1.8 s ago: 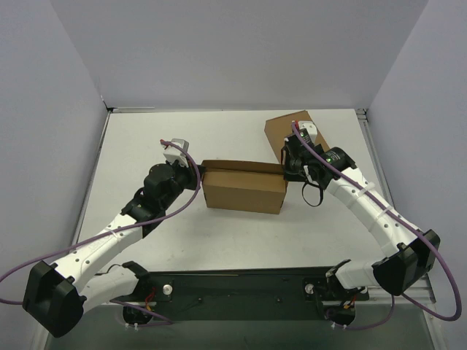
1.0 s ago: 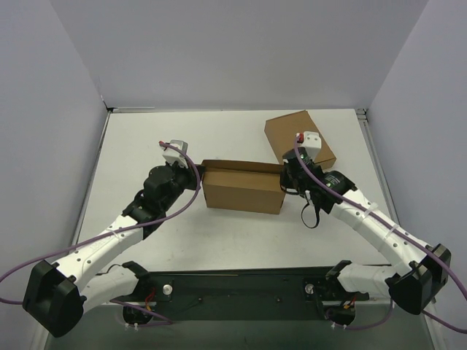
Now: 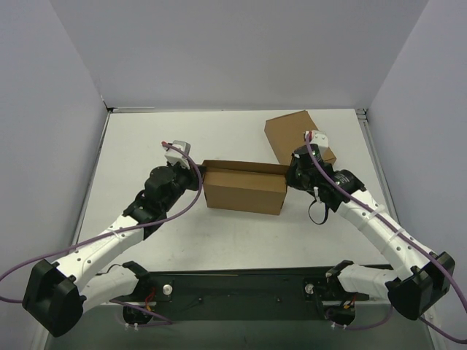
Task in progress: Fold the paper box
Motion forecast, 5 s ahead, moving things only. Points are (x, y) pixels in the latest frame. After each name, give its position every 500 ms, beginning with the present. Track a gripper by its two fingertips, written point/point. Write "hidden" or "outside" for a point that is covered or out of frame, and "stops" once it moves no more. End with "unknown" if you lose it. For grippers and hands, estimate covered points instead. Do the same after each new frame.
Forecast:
robot's left gripper: (205, 168)/(205, 168) (205, 167)/(205, 167) (206, 167)/(206, 167) (206, 168)/(206, 168) (208, 169)/(208, 169) (208, 170)/(208, 170) (208, 169)/(208, 169) (208, 170)/(208, 170) (207, 176)/(207, 176) (205, 176)/(206, 176) (197, 180)/(211, 186)

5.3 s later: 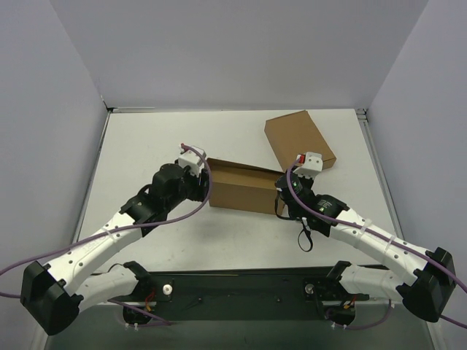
robot's left gripper: (197, 177)/(211, 183) (203, 168)/(213, 172) (203, 169)/(209, 172) (207, 171)/(207, 171) (207, 171)/(207, 171) (208, 171)/(208, 171) (208, 172)/(208, 172) (207, 172)/(209, 173) (204, 162)/(216, 168) (205, 166)/(208, 167) (206, 167)/(206, 167)

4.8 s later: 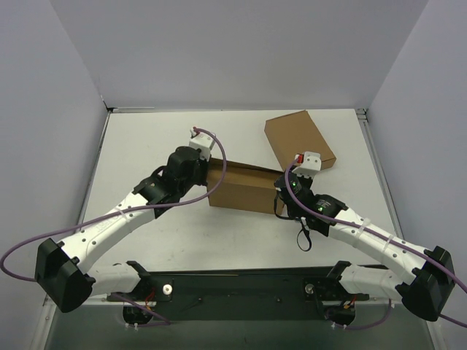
brown cardboard box: (246, 187) (246, 187) (246, 187) (246, 187) (250, 191) (255, 197) (256, 197) (256, 199) (257, 200) stops
robot's left gripper: (206, 166)/(206, 166) (207, 168)/(207, 168) (206, 168)/(206, 168) (206, 168)/(206, 168) (210, 168)/(210, 168) (216, 170)/(216, 170) (217, 171)/(217, 171) (217, 176)/(217, 176) (217, 183)/(217, 183) (218, 185)/(218, 185) (212, 187)/(222, 195)
robot's right gripper: (287, 182)/(291, 182) (287, 182)/(290, 182) (287, 182)/(290, 182) (288, 183)/(291, 184) (288, 197)/(309, 198) (293, 199)/(315, 196) (297, 199)/(310, 198) (301, 200)/(304, 200) (299, 205)/(302, 206) stops

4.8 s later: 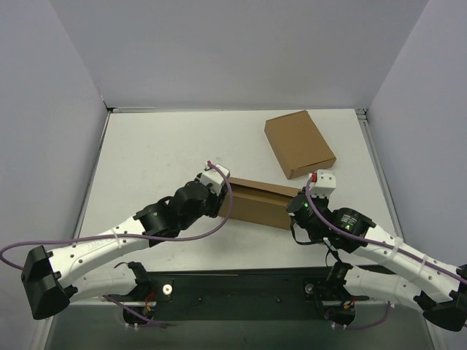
robot's left gripper: (213, 190)/(223, 197) (210, 180)/(219, 186) (213, 179)/(220, 184) (218, 181)/(218, 181) (219, 182)/(219, 182) (218, 183)/(218, 183) (218, 184)/(218, 184) (220, 184)/(220, 184) (212, 193)/(224, 203) (205, 172)/(219, 179) (209, 171)/(222, 175)
robot's right gripper: (300, 206)/(303, 206) (300, 206)/(303, 206) (300, 206)/(303, 206) (300, 206)/(303, 206) (301, 206)/(304, 206) (287, 215)/(312, 214) (290, 195)/(312, 200) (295, 202)/(305, 206) stops

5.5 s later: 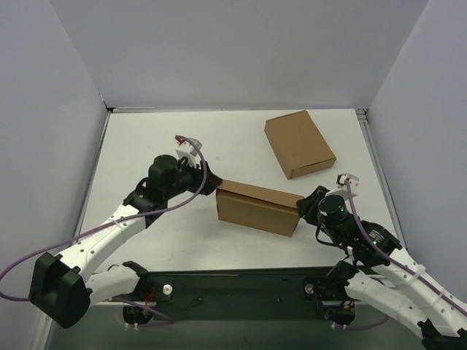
robot's left gripper: (210, 175)/(221, 179) (208, 176)/(221, 180) (209, 183)/(220, 186) (210, 188)/(218, 190) (213, 189)/(218, 191) (213, 189)/(218, 190) (214, 188)/(219, 190) (214, 188)/(219, 190) (214, 188)/(219, 190) (212, 189)/(217, 191) (214, 193)/(217, 193)
robot's right gripper: (299, 203)/(305, 205) (299, 203)/(305, 205) (299, 203)/(305, 205) (299, 203)/(305, 205) (301, 206)/(315, 209) (310, 214)/(323, 217) (307, 209)/(321, 212) (304, 208)/(316, 210) (301, 212)/(308, 214) (298, 214)/(304, 216) (297, 214)/(304, 215)

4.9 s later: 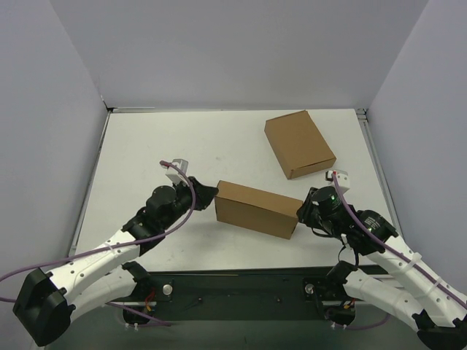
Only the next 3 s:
brown cardboard box: (258, 209) (258, 209) (253, 212) (251, 212) (242, 207) (201, 178) (184, 166)
robot's left gripper: (214, 192)/(217, 193) (216, 195)/(218, 194) (206, 206)/(208, 206) (187, 221)/(205, 223) (173, 181)/(192, 184) (172, 176)/(190, 178) (155, 172)/(174, 173)
robot's right gripper: (298, 214)/(304, 215) (298, 214)/(305, 216) (288, 225)/(294, 226) (282, 237)/(305, 239) (265, 233)/(285, 239) (215, 193)/(232, 199) (210, 173)/(231, 174)

